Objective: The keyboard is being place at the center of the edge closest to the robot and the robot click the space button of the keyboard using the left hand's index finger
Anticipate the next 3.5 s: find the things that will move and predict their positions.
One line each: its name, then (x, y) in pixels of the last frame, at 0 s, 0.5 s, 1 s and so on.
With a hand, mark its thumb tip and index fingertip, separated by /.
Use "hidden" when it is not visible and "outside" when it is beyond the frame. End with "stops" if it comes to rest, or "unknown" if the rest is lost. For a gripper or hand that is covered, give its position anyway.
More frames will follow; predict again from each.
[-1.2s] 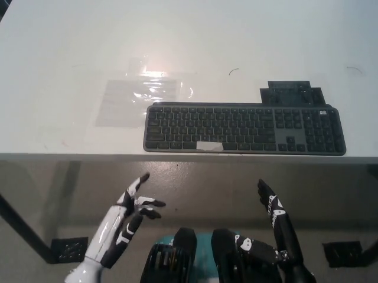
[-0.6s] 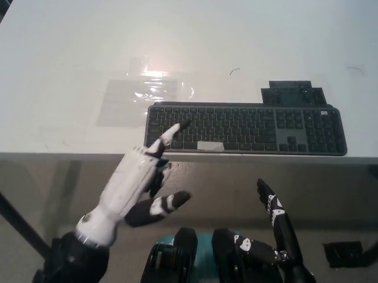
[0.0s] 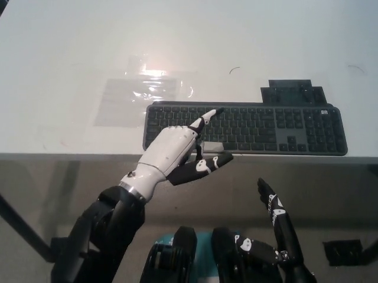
left robot hand: (232, 156)/(223, 109) (233, 165)/(221, 129) (226, 171)/(213, 140) (225, 175)/(212, 144) (236, 193)/(225, 149) (240, 225)/(238, 148) (183, 234)/(189, 169) (148, 231)/(154, 193)

